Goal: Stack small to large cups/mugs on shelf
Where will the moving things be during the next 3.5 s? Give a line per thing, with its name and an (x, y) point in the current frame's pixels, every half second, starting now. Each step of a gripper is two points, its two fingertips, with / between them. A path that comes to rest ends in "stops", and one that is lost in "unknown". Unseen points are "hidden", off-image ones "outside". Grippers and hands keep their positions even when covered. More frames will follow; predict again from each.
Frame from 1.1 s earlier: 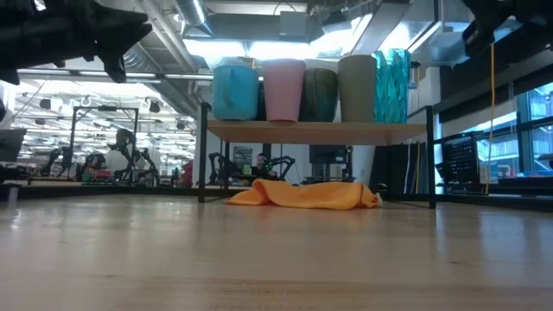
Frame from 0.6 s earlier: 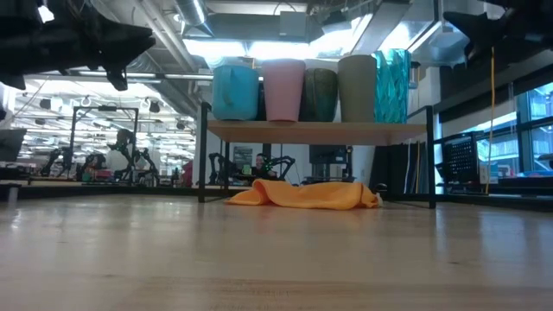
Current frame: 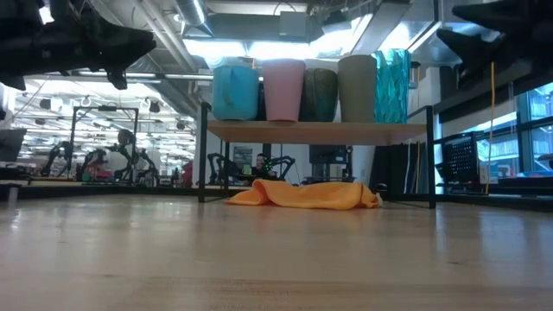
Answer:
robot's left gripper: (157, 44)/(154, 38) (155, 55)/(152, 48) (157, 78)/(155, 72) (157, 87)/(154, 81) stops
robot's right gripper: (454, 9)/(439, 31) (451, 26)/(436, 47) (446, 51)/(433, 70) (448, 77)/(435, 92) stops

